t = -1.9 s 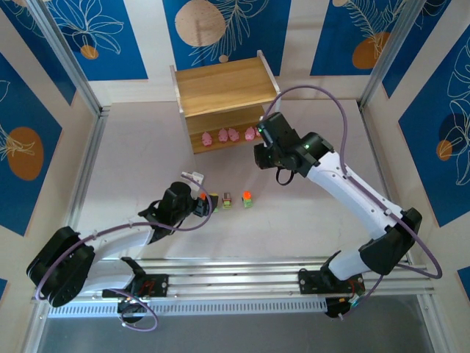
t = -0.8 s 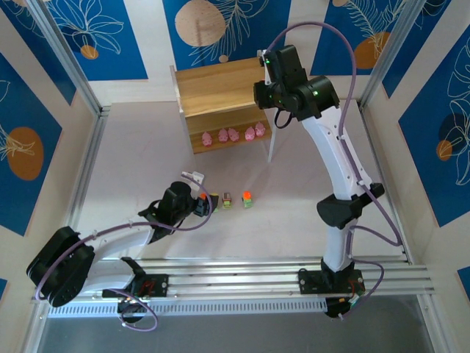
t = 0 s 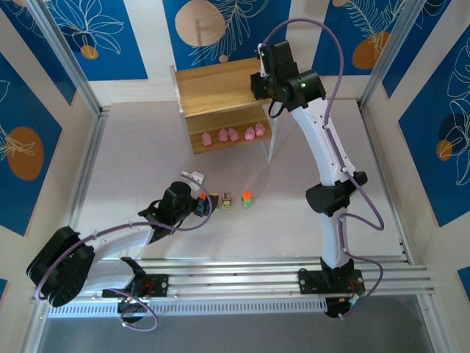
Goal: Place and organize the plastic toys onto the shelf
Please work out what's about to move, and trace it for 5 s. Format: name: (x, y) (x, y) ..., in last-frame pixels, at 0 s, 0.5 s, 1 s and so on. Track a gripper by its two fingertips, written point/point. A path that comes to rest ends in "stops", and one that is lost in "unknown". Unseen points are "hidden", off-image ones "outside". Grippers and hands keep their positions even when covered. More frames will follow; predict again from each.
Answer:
robot's right gripper: (258, 83)/(265, 82) (256, 84)/(263, 83) (258, 85)/(265, 83) (255, 86)/(265, 84) (254, 86)/(266, 83) (253, 84)/(265, 81) (252, 83)/(267, 80) (257, 79)/(273, 75) (250, 124)/(265, 119) (246, 180)/(259, 175) (249, 194)/(261, 191)

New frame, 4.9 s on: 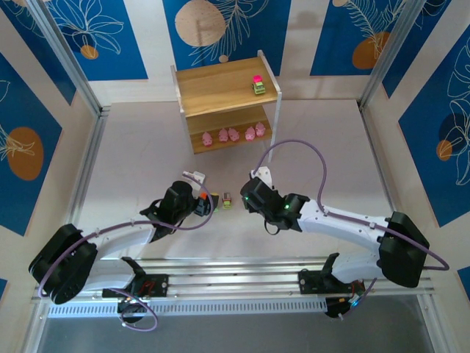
robot's left gripper: (197, 187)/(215, 194) (204, 189)/(220, 197) stops
robot's right gripper: (249, 193)/(262, 190) (246, 199)/(258, 197) (244, 199)/(255, 197) (245, 197)/(253, 195) (245, 196)/(254, 195) (246, 199)/(254, 198) (247, 198)/(253, 197) (250, 194)/(255, 193) (249, 181)/(254, 180) (249, 162)/(254, 160) (252, 137)/(257, 135)

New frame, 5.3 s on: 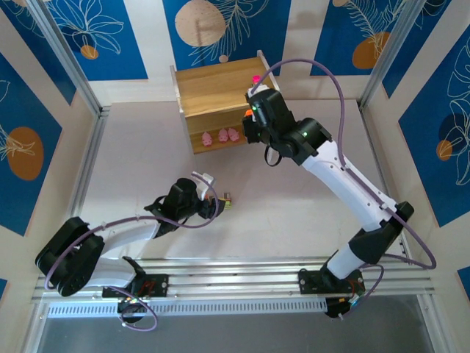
green toy truck with orange top: (250, 119) (248, 93) (242, 85) (243, 86) hidden hidden hidden (244, 88) stops
robot's left gripper: (207, 191)/(222, 200) (208, 191)/(223, 200) (208, 191)/(223, 200) (208, 191)/(223, 200) (208, 191)/(224, 200) (208, 190)/(224, 199) (208, 190)/(224, 199) (204, 186)/(224, 197) (200, 191)/(222, 199) (212, 191)/(233, 194) (220, 193)/(238, 194)
robot's right gripper: (249, 122)/(255, 121) (247, 97)/(253, 95) (239, 85)/(245, 84) (243, 88)/(249, 87) (242, 89)/(249, 88) (240, 87)/(251, 84) (241, 86)/(253, 83) (255, 101)/(269, 98) (264, 162)/(276, 159) (263, 180)/(274, 178) (258, 187)/(268, 185)

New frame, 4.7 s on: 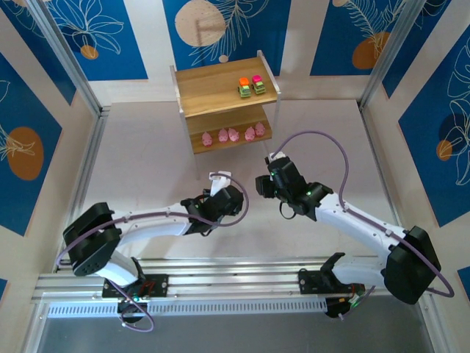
robot's left gripper: (217, 192)/(236, 195) (222, 194)/(237, 195) (223, 195)/(236, 196) (219, 194)/(232, 194) (221, 195)/(232, 195) (223, 195)/(232, 195) (225, 195)/(232, 195) (226, 195)/(231, 195) (227, 186)/(233, 186) (231, 172)/(238, 171) (234, 150)/(241, 150)
robot's right gripper: (261, 180)/(271, 178) (260, 191)/(270, 189) (268, 186)/(277, 185) stops

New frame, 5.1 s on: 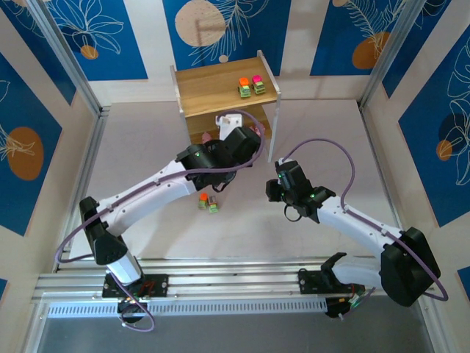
robot's left gripper: (234, 145)/(242, 145) (231, 112)/(238, 112) (221, 95)/(228, 94) (223, 86)/(230, 85) (226, 84)/(233, 83) (226, 84)/(232, 82) (225, 84)/(233, 82) (225, 82)/(236, 79) (224, 80)/(238, 77) (216, 83)/(233, 81) (190, 127)/(206, 128)
robot's right gripper: (270, 185)/(274, 185) (270, 185)/(274, 185) (271, 185)/(275, 185) (270, 185)/(274, 185) (270, 185)/(274, 185) (270, 185)/(274, 185) (270, 185)/(274, 185) (270, 185)/(274, 185) (269, 186)/(273, 186) (260, 188)/(268, 187) (243, 199)/(251, 196)

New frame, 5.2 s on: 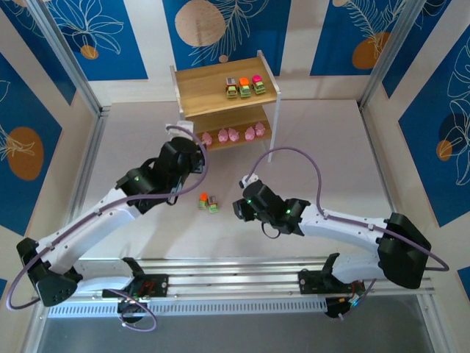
robot's left gripper: (183, 143)/(200, 144) (172, 174)/(188, 176) (179, 183)/(196, 187) (179, 185)/(196, 189) (178, 188)/(194, 190) (176, 188)/(193, 189) (177, 188)/(193, 189) stops
robot's right gripper: (237, 204)/(247, 200) (220, 209)/(230, 205) (215, 207)/(225, 204) (212, 204)/(222, 201) (211, 202)/(222, 199) (208, 201)/(219, 198) (211, 201)/(217, 200) (222, 196)/(228, 195) (226, 197)/(233, 195) stops

